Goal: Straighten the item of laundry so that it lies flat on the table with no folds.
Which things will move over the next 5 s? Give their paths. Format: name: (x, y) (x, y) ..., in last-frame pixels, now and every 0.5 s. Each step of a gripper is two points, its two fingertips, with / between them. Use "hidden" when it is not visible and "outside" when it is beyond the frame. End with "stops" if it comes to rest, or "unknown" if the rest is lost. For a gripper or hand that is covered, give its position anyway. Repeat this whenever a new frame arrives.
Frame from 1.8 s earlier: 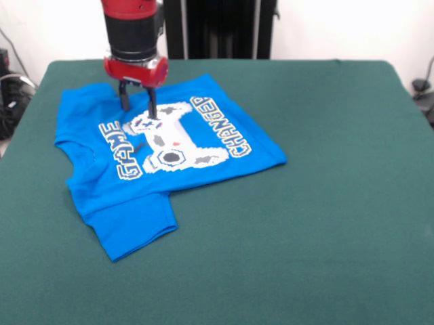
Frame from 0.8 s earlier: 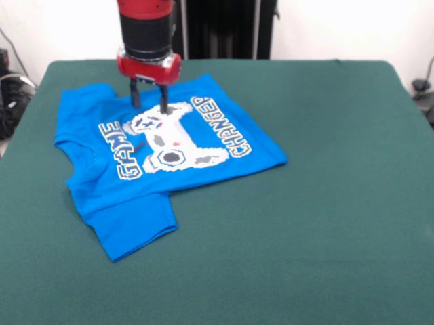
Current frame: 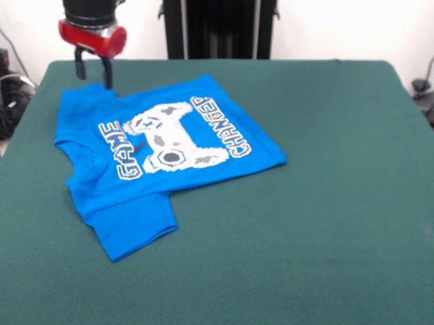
gripper: (103, 88)/(85, 79) (109, 94)/(91, 86) (121, 103)/(103, 97) (120, 103)/(102, 97) (120, 103)/(102, 97) (114, 102)/(106, 99) (109, 100)/(109, 100) stops

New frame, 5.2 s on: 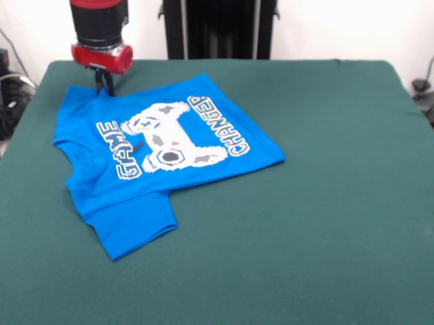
gripper: (109, 100)/(109, 100) (109, 100)/(109, 100) (109, 100)/(109, 100) (109, 100)/(109, 100) (117, 102)/(100, 98) (117, 102)/(99, 98) (117, 102)/(100, 98) (117, 102)/(100, 97) (115, 100)/(97, 95) (100, 85)/(83, 78) (92, 79)/(75, 71)

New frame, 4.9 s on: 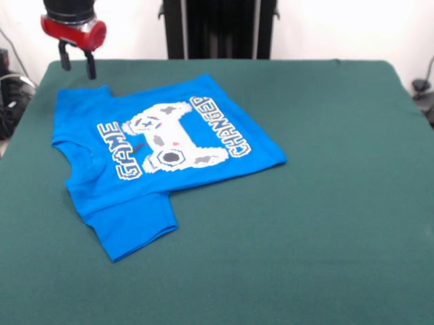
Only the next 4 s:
gripper: (92, 79)/(74, 71) (100, 82)/(83, 75) (105, 89)/(87, 82) (117, 106)/(98, 99) (132, 118)/(113, 113) (134, 119)/(115, 112) (119, 110)/(101, 103) (51, 81)/(34, 72) (20, 68)/(5, 59)

